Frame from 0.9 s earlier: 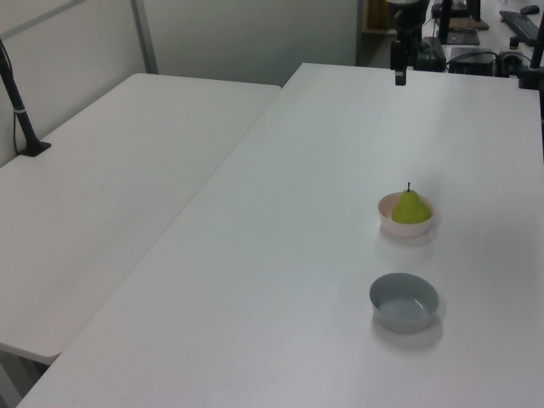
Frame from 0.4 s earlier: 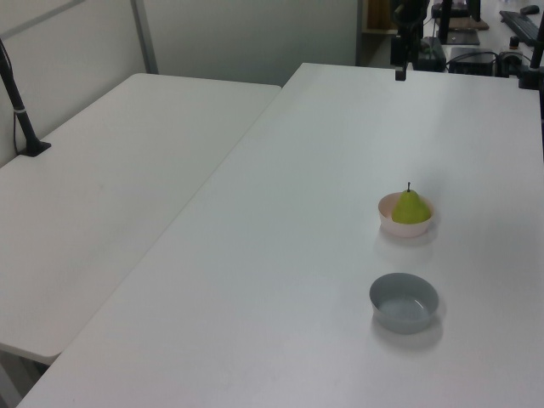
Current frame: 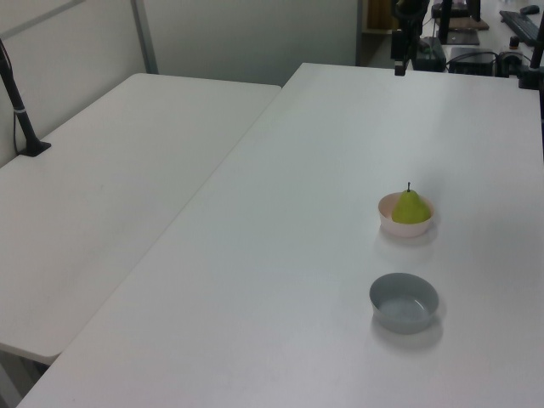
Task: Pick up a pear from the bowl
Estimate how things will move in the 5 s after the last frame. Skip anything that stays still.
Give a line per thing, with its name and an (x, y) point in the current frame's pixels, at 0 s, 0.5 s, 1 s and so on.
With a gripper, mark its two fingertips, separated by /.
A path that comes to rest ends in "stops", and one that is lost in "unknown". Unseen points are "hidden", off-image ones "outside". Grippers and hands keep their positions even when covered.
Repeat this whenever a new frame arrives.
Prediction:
green pear: (411, 210) (411, 210) (411, 210) (411, 210) (411, 210) (411, 210) (411, 210) (410, 209) (408, 204) (410, 158) (414, 120)
gripper: (412, 59)/(401, 75) (404, 70)/(396, 87) (388, 88)/(390, 107) (404, 128)/(412, 149) (405, 168)/(415, 190) (405, 186)/(416, 208) (405, 197)/(416, 217) (404, 205)/(414, 223) (401, 199)/(411, 217) (406, 156)/(415, 173) (413, 114)/(415, 128)

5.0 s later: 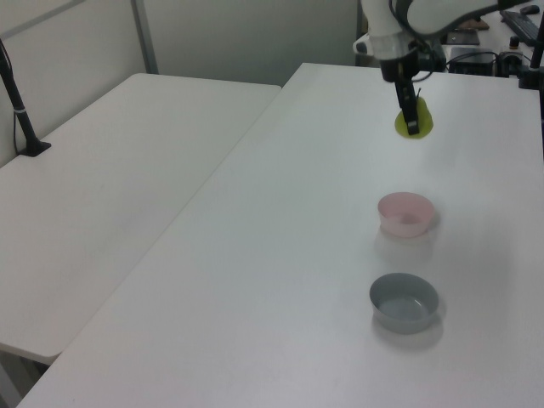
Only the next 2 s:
green pear: (414, 120) (408, 125) (400, 141) (393, 157) (392, 159)
gripper: (412, 116)/(415, 131) (418, 98)/(418, 111) (397, 142)/(396, 157) (393, 154)/(393, 172) (383, 116)/(381, 136)

